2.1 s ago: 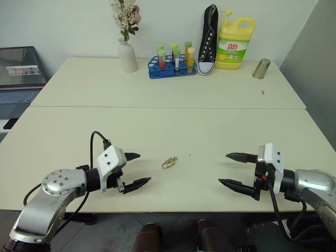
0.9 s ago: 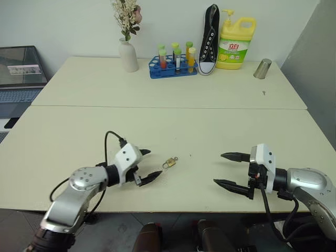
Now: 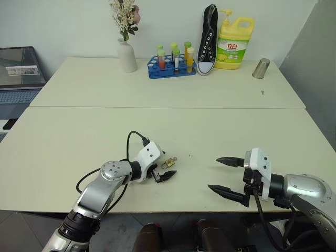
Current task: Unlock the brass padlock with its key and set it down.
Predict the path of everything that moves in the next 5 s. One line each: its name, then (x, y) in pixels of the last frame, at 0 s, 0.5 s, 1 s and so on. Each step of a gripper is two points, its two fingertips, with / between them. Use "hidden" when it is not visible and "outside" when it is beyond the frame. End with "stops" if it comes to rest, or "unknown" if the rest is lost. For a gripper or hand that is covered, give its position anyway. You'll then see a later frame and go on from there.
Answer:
brass padlock: (168, 163) (169, 163) (164, 166) (163, 160) (188, 146) (192, 148) (192, 145) (192, 143) stops
small silver key: (174, 159) (175, 159) (172, 164) (172, 160) (198, 146) (202, 149) (202, 146) (202, 143) (202, 143) stops
left gripper: (165, 153)/(177, 171) (170, 158)/(175, 165) (168, 163)/(171, 169) (168, 156)/(168, 164) (193, 141)/(193, 151) (197, 143)/(196, 153) (198, 140)/(196, 150) (198, 138)/(195, 147) stops
right gripper: (216, 160)/(207, 185) (215, 160)/(207, 185) (216, 159)/(207, 184) (219, 156)/(209, 180) (224, 151)/(213, 174) (221, 149)/(211, 169) (213, 145)/(205, 161) (204, 141)/(199, 152) (200, 141)/(198, 147) (201, 141)/(199, 144) (200, 140)/(199, 142)

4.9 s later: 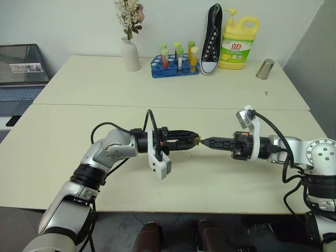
left gripper: (199, 135)/(196, 144) (197, 136)/(195, 145) (197, 137)/(194, 147) (197, 138)/(194, 147) (197, 138)/(194, 147) (196, 132)/(194, 154) (188, 119)/(191, 131) (193, 133)/(194, 137) (193, 140)/(194, 143) (192, 143)/(193, 145) (191, 142)/(191, 144)
right gripper: (201, 141)/(201, 142) (200, 138)/(197, 144) (200, 135)/(194, 147) (198, 134)/(191, 148) (193, 140)/(191, 145) (193, 141)/(191, 144) (198, 140)/(196, 144) stops

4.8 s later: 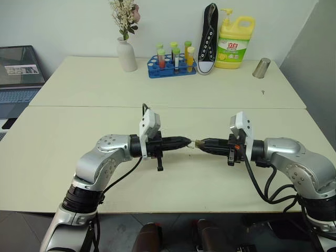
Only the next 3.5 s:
brass padlock: (195, 144) (195, 144) (195, 143) (196, 145) (197, 149) (199, 155) (188, 170) (186, 169)
left gripper: (191, 140)/(191, 142) (191, 144)/(191, 146) (193, 145)/(193, 147) (195, 139)/(195, 141) (184, 143)/(184, 145) (165, 156)/(165, 158) (163, 182)/(163, 184) (164, 168)/(164, 170)
right gripper: (198, 141)/(197, 146) (198, 142)/(197, 146) (198, 141)/(197, 146) (198, 143)/(197, 148) (199, 147)/(198, 153) (201, 152)/(200, 159) (190, 167)/(190, 173) (199, 149)/(196, 167)

